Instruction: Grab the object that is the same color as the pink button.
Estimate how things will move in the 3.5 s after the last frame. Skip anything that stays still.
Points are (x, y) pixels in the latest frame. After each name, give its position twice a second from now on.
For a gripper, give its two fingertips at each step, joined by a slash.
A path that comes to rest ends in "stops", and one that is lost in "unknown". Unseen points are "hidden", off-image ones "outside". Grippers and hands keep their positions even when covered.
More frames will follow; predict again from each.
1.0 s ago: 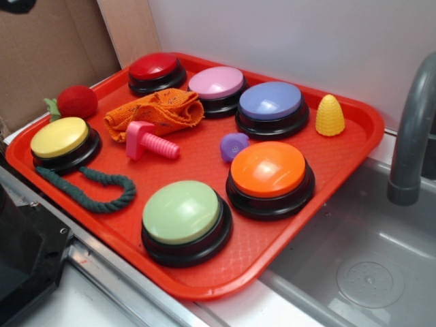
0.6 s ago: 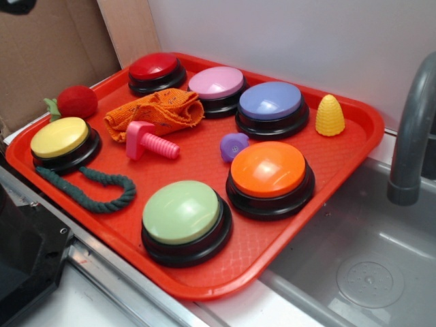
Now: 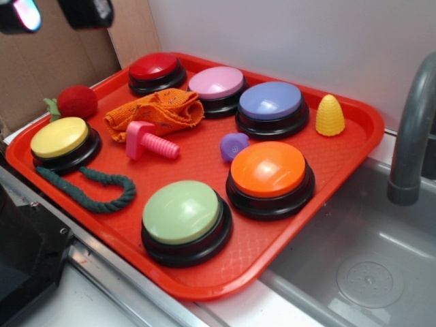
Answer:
pink toy bolt: (150, 142) (150, 142) (149, 142) (145, 141) (148, 134) (147, 125) (126, 84) (106, 43)
robot's right gripper: (42, 32)/(99, 27) (118, 109)/(175, 87) (146, 143)/(188, 115) (144, 164)/(180, 134) (146, 156)/(173, 136) (147, 148)/(171, 135) (130, 96)/(160, 89) (114, 53)/(145, 52)

